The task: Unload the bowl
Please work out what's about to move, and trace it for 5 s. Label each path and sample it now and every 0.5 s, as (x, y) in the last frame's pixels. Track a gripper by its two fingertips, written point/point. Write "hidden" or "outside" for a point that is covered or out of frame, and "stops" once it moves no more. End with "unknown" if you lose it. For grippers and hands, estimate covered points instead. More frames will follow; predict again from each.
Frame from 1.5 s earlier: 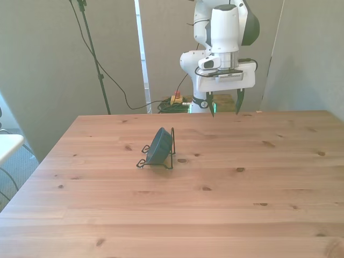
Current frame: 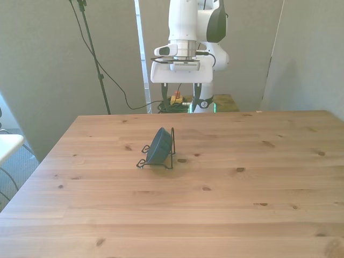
dark blue bowl: (159, 147) (159, 147) (159, 147) (159, 147) (159, 147) (159, 147) (159, 147) (159, 147) (158, 147) (147, 141) (148, 123)
gripper: (170, 111)/(194, 110) (153, 103)/(176, 102) (154, 114)/(176, 108) (151, 123)/(172, 115) (151, 126)/(171, 115) (151, 135)/(171, 123) (156, 138)/(176, 127) (158, 136)/(173, 127) (157, 131)/(165, 127) (160, 130)/(160, 130) (159, 109)/(159, 109)

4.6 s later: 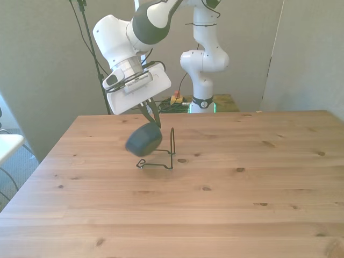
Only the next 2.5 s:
dark blue bowl: (144, 139) (152, 120) (173, 113) (191, 126) (189, 136) (190, 137)
gripper: (159, 128)/(159, 128) (163, 104)/(163, 104) (190, 97)/(190, 97) (202, 116)/(202, 116) (201, 125)/(201, 125) (198, 127)/(204, 123)

